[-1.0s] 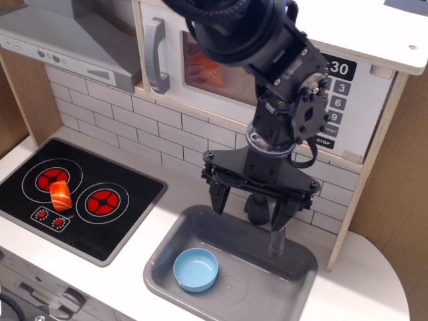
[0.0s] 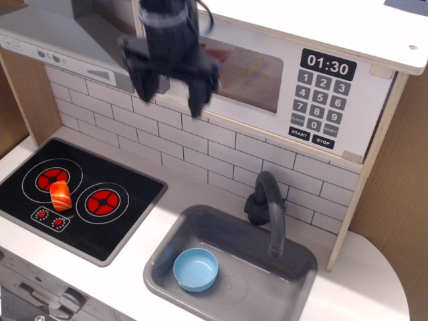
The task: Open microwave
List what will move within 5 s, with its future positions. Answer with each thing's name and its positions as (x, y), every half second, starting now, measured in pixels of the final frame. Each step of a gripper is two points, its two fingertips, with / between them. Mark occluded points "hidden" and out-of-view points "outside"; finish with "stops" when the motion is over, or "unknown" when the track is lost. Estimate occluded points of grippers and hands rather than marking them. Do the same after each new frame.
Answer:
white microwave door: (257, 81) (257, 81) (257, 81) (257, 81) (253, 88) (250, 93) (247, 97) (247, 97) (247, 97) (247, 109) (250, 157)
black robot gripper: (146, 101)/(196, 116) (106, 67)/(155, 78) (111, 64)/(155, 72) (133, 66)/(153, 70) (128, 82)/(143, 86) (100, 101)/(129, 109) (62, 120)/(114, 135) (10, 64)/(62, 64) (24, 53)/(77, 45) (91, 111)/(140, 103) (76, 197)/(126, 196)

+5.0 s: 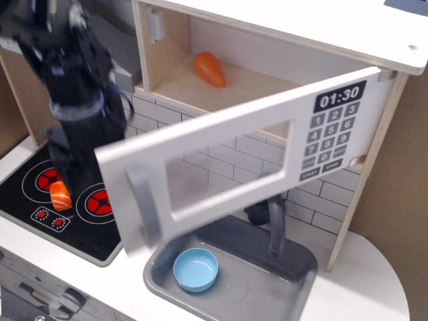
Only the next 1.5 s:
white microwave door: (250, 157) (295, 200) (358, 222) (358, 222)
black robot gripper: (76, 197)/(126, 196) (145, 248)/(200, 256) (233, 265)/(301, 293) (196, 180)/(263, 199)

